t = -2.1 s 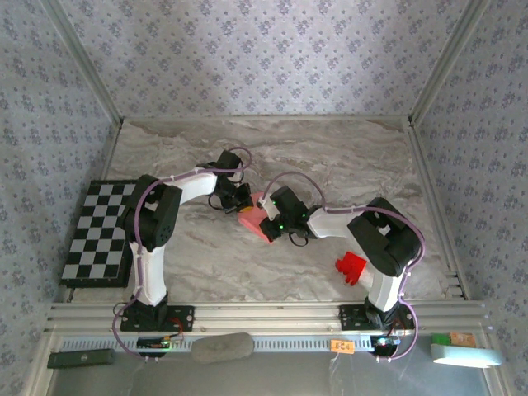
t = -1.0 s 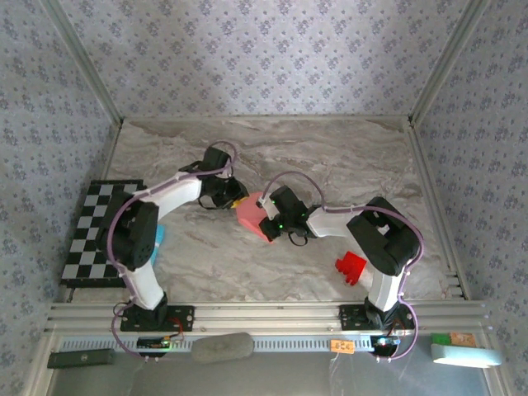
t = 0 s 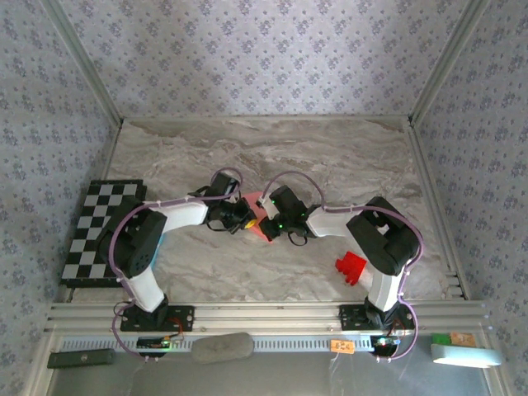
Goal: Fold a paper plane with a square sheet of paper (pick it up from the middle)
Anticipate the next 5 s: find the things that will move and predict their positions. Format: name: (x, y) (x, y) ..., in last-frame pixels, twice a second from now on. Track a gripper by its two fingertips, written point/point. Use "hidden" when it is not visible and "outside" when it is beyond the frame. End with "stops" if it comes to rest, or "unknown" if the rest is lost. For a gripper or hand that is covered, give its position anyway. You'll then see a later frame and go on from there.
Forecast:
robot's right gripper: (262, 226)/(263, 226) (262, 226)/(263, 226) (262, 226)/(263, 226) (262, 225)/(266, 222) (264, 218)/(271, 216) (263, 233)/(264, 233) (262, 235)/(262, 235) (263, 237)/(263, 237) (271, 247)/(272, 247) (265, 233)/(266, 233) (265, 235)/(265, 235)

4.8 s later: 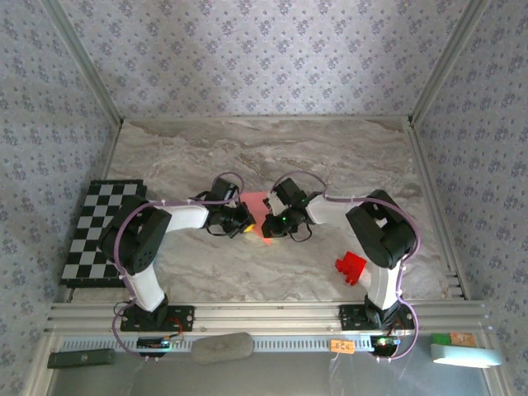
robot's left gripper: (254, 225)/(254, 225) (253, 223)/(254, 222) (247, 221)/(248, 220) (229, 207)/(230, 206) (249, 215)/(249, 215) (251, 218)/(251, 218) (250, 218)/(250, 218) (250, 218)/(250, 218) (249, 216)/(253, 213) (231, 214)/(241, 203) (239, 218)/(245, 212)
robot's right gripper: (264, 235)/(264, 235) (265, 235)/(265, 235) (265, 235)/(266, 235) (265, 234)/(266, 234) (270, 231)/(270, 231) (265, 228)/(266, 228) (261, 226)/(262, 226) (270, 236)/(271, 236) (277, 229)/(279, 229) (261, 217)/(265, 217) (266, 220)/(270, 220)

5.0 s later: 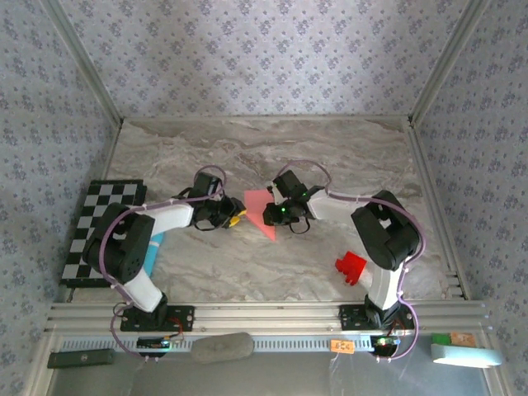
robot's left gripper: (239, 218)/(245, 212) (246, 216)/(250, 211) (249, 215)/(252, 211) (252, 215)/(255, 212) (255, 212)/(256, 210) (256, 207)/(257, 206) (254, 206)/(255, 205) (254, 206)/(255, 205) (234, 202)/(241, 193) (243, 210)/(247, 205) (250, 212)/(252, 210)
robot's right gripper: (266, 220)/(270, 220) (269, 221)/(272, 221) (270, 221)/(273, 221) (270, 221)/(273, 221) (270, 221)/(273, 221) (272, 214)/(281, 211) (266, 224)/(277, 217) (267, 227)/(274, 222) (271, 223)/(275, 221) stops

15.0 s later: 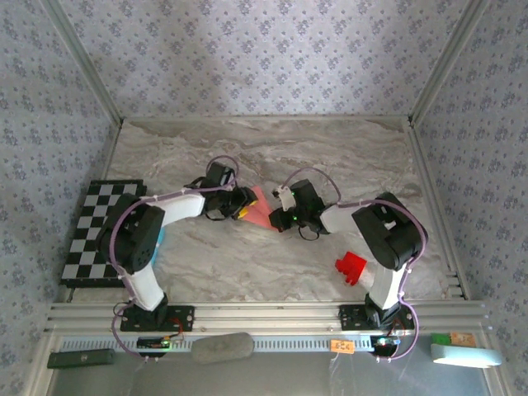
robot's left gripper: (248, 211)/(256, 202) (256, 211)/(259, 208) (260, 208)/(262, 206) (262, 204)/(263, 203) (264, 207)/(265, 206) (265, 207)/(266, 206) (264, 201)/(265, 200) (264, 205)/(265, 204) stops

